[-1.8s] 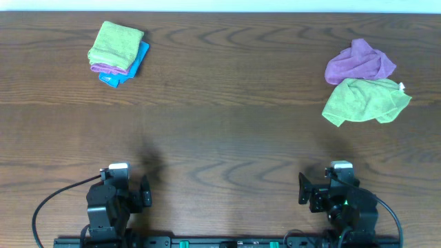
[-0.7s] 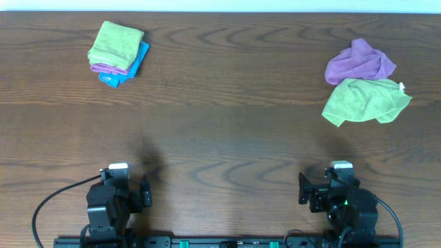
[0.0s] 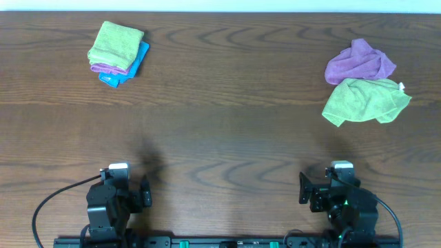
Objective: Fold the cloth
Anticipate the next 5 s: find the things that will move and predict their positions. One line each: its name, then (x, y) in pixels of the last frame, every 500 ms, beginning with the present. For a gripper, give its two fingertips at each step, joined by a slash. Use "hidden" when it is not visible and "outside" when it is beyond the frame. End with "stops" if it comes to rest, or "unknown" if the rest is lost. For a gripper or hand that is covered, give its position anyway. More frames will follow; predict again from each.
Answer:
robot's right gripper: (301, 174)/(335, 173) (320, 154)/(358, 159) (346, 104)/(385, 118) (351, 87)/(386, 104) (354, 93)/(380, 115) (364, 91)/(388, 113) (377, 94)/(403, 114) (377, 94)/(400, 113) (376, 99)/(386, 109) (383, 90)/(387, 93) (377, 90)/(392, 101)

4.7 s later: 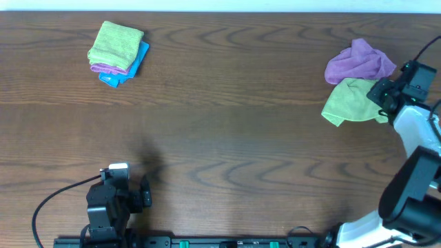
green cloth: (363, 101) (363, 101) (363, 101) (362, 100) (352, 97) (318, 96) (276, 110) (272, 112) stops
robot's right gripper: (381, 91)/(381, 91) (387, 99)/(400, 112) (384, 101)/(396, 113) (384, 105)/(384, 105) (351, 74)/(351, 74) (259, 75)/(259, 75) (196, 133)/(211, 122) (224, 95)/(249, 85) (262, 94)/(287, 86) (275, 103)/(296, 97) (273, 106)/(287, 102)

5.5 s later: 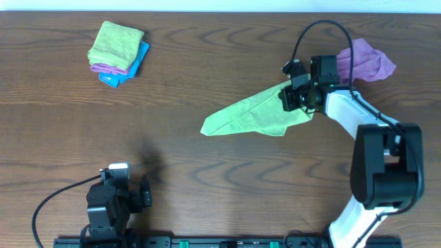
green cloth: (271, 111) (258, 104) (251, 94) (241, 92) stops
robot's left gripper: (113, 178)/(146, 177) (113, 178)/(146, 177) (113, 178)/(146, 177) (113, 178)/(146, 177) (113, 178)/(145, 177) (113, 178)/(145, 177) (112, 178)/(145, 176) (118, 154)/(151, 156) (129, 139)/(159, 139) (153, 116)/(176, 112) (162, 122)/(178, 106)
robot's right gripper: (279, 94)/(279, 94) (251, 68)/(251, 68) (227, 41)/(227, 41) (184, 57)/(206, 45) (188, 61)/(215, 53) (251, 73)/(281, 81) (267, 97)/(296, 111) (266, 119)/(287, 132) (266, 118)/(284, 130) stops

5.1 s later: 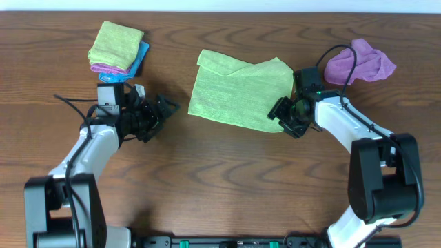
green cloth: (241, 92) (241, 92) (241, 92) (241, 92) (241, 93) (240, 93) (240, 93) (240, 93) (241, 94) (240, 104) (232, 126)
robot's left gripper: (163, 123)/(178, 106) (173, 116)/(187, 99) (178, 115)/(191, 99) (192, 112)/(204, 101) (196, 107)/(196, 107) (185, 105)/(192, 98) (182, 100)/(192, 93) (189, 104)/(200, 98) (201, 110)/(203, 109) (201, 125)/(201, 125) (192, 153)/(192, 153)
robot's right gripper: (269, 116)/(283, 129) (270, 117)/(281, 128) (273, 122)/(277, 127) (271, 123)/(275, 127) (271, 126)/(272, 128) (271, 127)/(273, 129) (270, 127)/(273, 129) (270, 127)/(273, 129) (269, 127)/(272, 129) (272, 137)/(273, 138) (279, 152)/(282, 153)

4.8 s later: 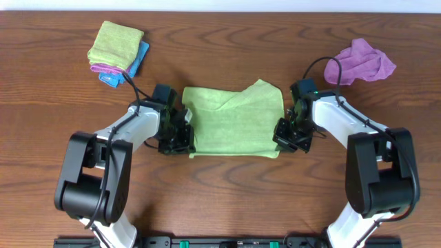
green cloth: (235, 121) (225, 134) (225, 134) (225, 134) (225, 134) (225, 134) (225, 134) (225, 135) (227, 133) (234, 127) (239, 123)
robot's left gripper: (194, 150)/(195, 150) (172, 151)/(190, 150) (172, 150)/(198, 147) (183, 142)/(208, 138) (185, 140)/(209, 136) stops
robot's right gripper: (278, 151)/(279, 151) (277, 141)/(298, 148) (266, 84)/(287, 84) (255, 96)/(272, 95) (254, 98)/(267, 97) (259, 97)/(259, 97) (255, 101)/(263, 100) (258, 102)/(265, 101) (256, 97)/(256, 97) (267, 85)/(267, 85) (283, 83)/(290, 84)

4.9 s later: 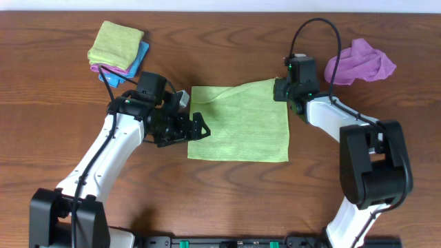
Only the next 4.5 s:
robot's left gripper: (185, 137)/(209, 133) (187, 130)/(211, 125) (191, 113)/(214, 106) (169, 104)/(189, 93) (167, 103)/(187, 92) (167, 103)/(187, 92) (167, 104)/(187, 92) (167, 106)/(187, 94) (165, 117)/(186, 104) (176, 141)/(196, 126)
robot's right gripper: (283, 84)/(284, 84) (281, 79)/(298, 81) (229, 87)/(245, 87) (222, 94)/(236, 98) (220, 104)/(235, 108) (218, 100)/(231, 103) (224, 93)/(226, 93) (223, 78)/(232, 80) (263, 99)/(283, 105) (272, 132)/(294, 139)

